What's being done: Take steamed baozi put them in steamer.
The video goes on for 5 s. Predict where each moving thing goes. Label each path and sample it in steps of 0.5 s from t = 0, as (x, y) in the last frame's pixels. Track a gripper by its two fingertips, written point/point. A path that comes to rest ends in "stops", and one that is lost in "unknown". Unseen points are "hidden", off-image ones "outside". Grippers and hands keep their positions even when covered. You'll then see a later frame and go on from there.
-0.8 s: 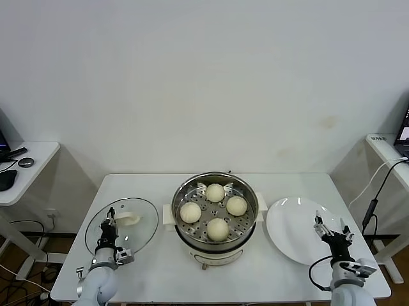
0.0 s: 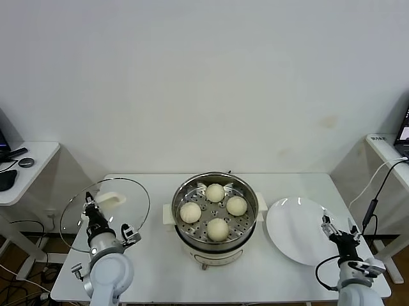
glass lid with white handle: (105, 215) (144, 206) (190, 201) (214, 202) (216, 206) stops
robot's left gripper: (89, 191)/(91, 193) (121, 181)/(123, 183) (180, 173)/(181, 175) (203, 175)/(204, 177) (207, 179)/(207, 181) (207, 181)/(207, 183) (205, 181)/(206, 183) (205, 182)/(205, 184) (208, 183)/(211, 195) (187, 181)/(199, 201) (139, 201)/(165, 214)
robot's right gripper: (352, 219)/(329, 210) (350, 222)/(327, 213) (349, 225)/(326, 216) (350, 226)/(327, 217) (348, 227)/(325, 218) (345, 226)/(322, 217) (343, 227)/(321, 218) (342, 227)/(320, 218) (341, 227)/(319, 218) (333, 228)/(309, 222) (306, 234)/(282, 232)

